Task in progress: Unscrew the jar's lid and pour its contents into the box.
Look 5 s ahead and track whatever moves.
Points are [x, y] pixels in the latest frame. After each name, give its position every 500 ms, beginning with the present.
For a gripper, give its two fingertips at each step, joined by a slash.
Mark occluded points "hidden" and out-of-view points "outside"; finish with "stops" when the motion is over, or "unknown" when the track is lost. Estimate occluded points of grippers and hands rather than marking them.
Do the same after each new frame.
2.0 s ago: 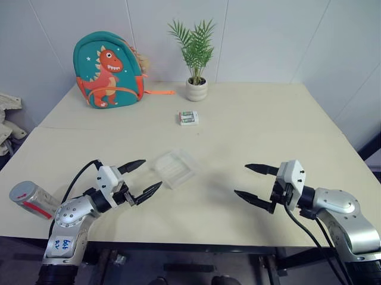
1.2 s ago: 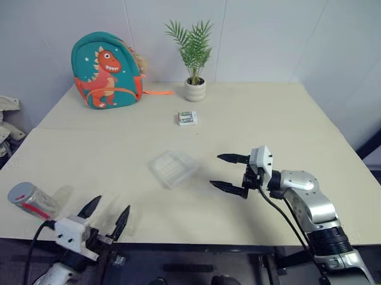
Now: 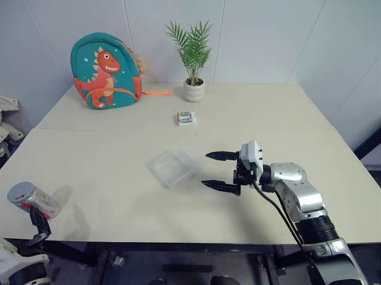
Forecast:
silver jar with red stripe: [35, 201] [30, 200] [30, 202] [27, 203] [100, 170] [143, 168] [165, 175] [176, 177] [178, 176] stops
grey round lid with red mark: [21, 192] [13, 191] [17, 194] [14, 195] [92, 160] [139, 157] [162, 165] [174, 167] [177, 167] [176, 166] [178, 164]
left gripper: [0, 217]/[32, 207] [0, 209]/[32, 199] [11, 203]/[37, 193] [17, 199]/[38, 192] [94, 165]/[114, 165] [141, 160]/[157, 168] [167, 166]/[178, 180] [179, 167]/[188, 184] [180, 167]/[189, 184] [180, 166]/[190, 182] [184, 164]/[193, 180]
right gripper: [205, 155]/[201, 181] [204, 153]/[199, 180] [204, 151]/[199, 178] [205, 152]/[199, 178] [219, 155]/[211, 181] [218, 153]/[208, 178] [203, 147]/[192, 173] [187, 148]/[177, 174] [176, 149]/[167, 175] [173, 153]/[166, 172] [173, 151]/[170, 172]

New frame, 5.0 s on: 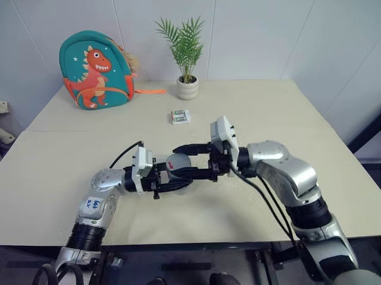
grey round lid with red mark: [178, 164] [182, 162] [178, 160] [177, 159] stops
right gripper: [173, 151]/[170, 172] [173, 150]/[176, 172] [173, 140]/[177, 170] [165, 139]/[161, 168] [172, 138]/[169, 166] [205, 132]/[199, 154] [174, 141]/[171, 168] [170, 141]/[164, 167] [202, 135]/[198, 158] [176, 134]/[171, 160] [172, 138]/[166, 164]

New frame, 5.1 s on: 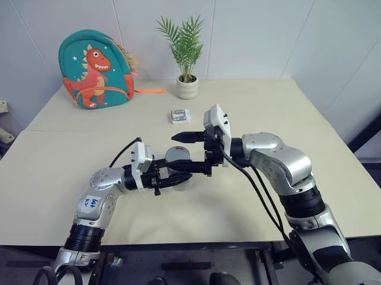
grey round lid with red mark: [177, 156] [177, 156] [177, 156] [178, 156] [178, 156] [178, 156] [178, 156] [178, 156] [178, 156] [178, 145] [178, 119]
right gripper: [171, 138]/[165, 164] [181, 137]/[176, 162] [188, 133]/[184, 158] [177, 136]/[174, 162] [168, 139]/[164, 166] [173, 139]/[169, 166] [177, 140]/[173, 166] [178, 141]/[175, 167] [174, 142]/[172, 167] [173, 134]/[169, 157] [174, 110]/[168, 126]

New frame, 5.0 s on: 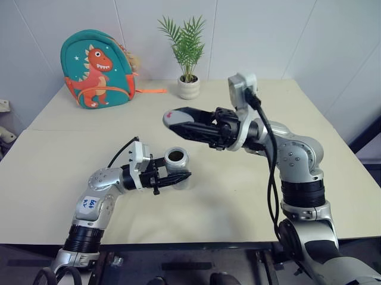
silver jar with red stripe: [178, 169] [171, 165] [170, 156] [154, 142] [139, 145] [132, 142] [146, 125] [154, 128] [157, 126] [144, 132] [134, 142]
grey round lid with red mark: [178, 119] [245, 144] [250, 164] [247, 164] [248, 164] [249, 164] [248, 163] stops
left gripper: [182, 159]/[192, 173] [176, 156]/[185, 169] [173, 147]/[184, 159] [156, 135]/[167, 142] [140, 138]/[152, 146] [138, 132]/[147, 148] [151, 130]/[159, 119] [159, 134]/[168, 125] [163, 133]/[169, 124] [149, 135]/[151, 123] [132, 135]/[146, 141]
right gripper: [174, 110]/[168, 126] [241, 137]/[235, 146] [255, 156]/[242, 163] [242, 128]/[229, 151] [229, 134]/[221, 162] [223, 136]/[214, 162] [218, 135]/[208, 159] [217, 133]/[205, 154] [214, 132]/[202, 153] [214, 134]/[204, 157] [217, 143]/[210, 168]

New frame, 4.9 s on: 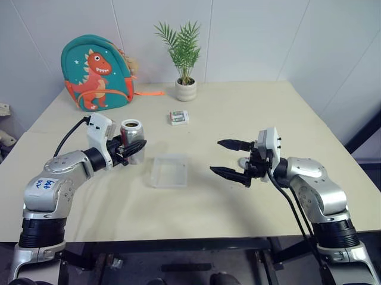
silver jar with red stripe: [133, 142] [135, 144] [146, 119] [149, 128] [133, 110] [95, 138] [99, 144] [99, 147] [98, 145] [99, 146] [94, 147]
left gripper: [132, 135]/[146, 141] [132, 138]/[146, 144] [152, 123]/[160, 112] [155, 133]/[164, 125] [137, 113]/[131, 99] [85, 133]/[105, 135] [90, 137]/[110, 138] [92, 144]/[113, 145] [85, 149]/[108, 154] [92, 156]/[114, 170] [138, 152]/[147, 180]
right gripper: [217, 142]/[210, 167] [217, 143]/[210, 168] [213, 141]/[205, 165] [211, 137]/[201, 160] [212, 138]/[202, 162] [213, 134]/[205, 160] [215, 129]/[207, 155] [217, 135]/[210, 162] [216, 139]/[209, 166] [220, 146]/[214, 173] [229, 150]/[224, 177]

